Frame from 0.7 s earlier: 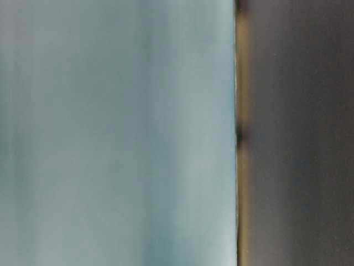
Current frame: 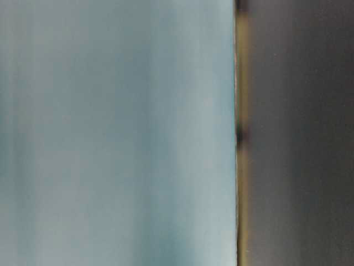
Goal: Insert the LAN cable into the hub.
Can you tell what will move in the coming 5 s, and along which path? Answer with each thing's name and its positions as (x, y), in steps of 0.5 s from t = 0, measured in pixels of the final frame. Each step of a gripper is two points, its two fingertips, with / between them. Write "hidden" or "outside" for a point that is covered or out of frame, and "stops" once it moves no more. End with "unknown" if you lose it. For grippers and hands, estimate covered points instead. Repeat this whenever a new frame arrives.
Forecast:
grey USB hub: hidden hidden hidden hidden hidden (335, 228) (332, 228) (327, 226) (319, 222) (311, 218) (307, 215)
right gripper: outside outside outside (198, 20)/(208, 0) (232, 39)/(246, 21) (300, 79)/(322, 72) (340, 97)/(353, 94) (351, 100)/(352, 96) (337, 109)/(340, 105) (323, 117)/(329, 115) (316, 123)/(325, 121)
left gripper: outside outside outside (353, 239)/(353, 261) (353, 244)/(353, 263) (337, 244)/(348, 255) (325, 241)/(343, 248) (319, 239)/(338, 245) (312, 232)/(330, 238) (304, 225)/(321, 230) (300, 220)/(317, 226)

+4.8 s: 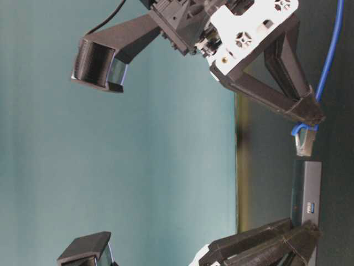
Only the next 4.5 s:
grey USB hub: (306, 215) (308, 214) (309, 213) (311, 212) (315, 210) (319, 209) (322, 207) hidden hidden hidden
blue LAN cable: (322, 84) (327, 87) (332, 90) (336, 93) (338, 95) (340, 98) (342, 100) hidden hidden hidden
right gripper: (314, 122)/(322, 120) (320, 124)/(328, 121) (325, 126)/(333, 122) (330, 127)/(339, 124) (333, 130)/(341, 126) (336, 132)/(344, 128) (336, 130)/(344, 126) (322, 110)/(338, 106) (308, 90)/(331, 86) (297, 75)/(326, 70)
left gripper: (300, 221)/(316, 226) (301, 219)/(318, 225) (302, 217)/(319, 224) (303, 214)/(321, 223) (308, 210)/(326, 218) (313, 206)/(331, 214) (315, 204)/(335, 213) (308, 215)/(334, 229) (301, 225)/(333, 244) (295, 234)/(332, 256)

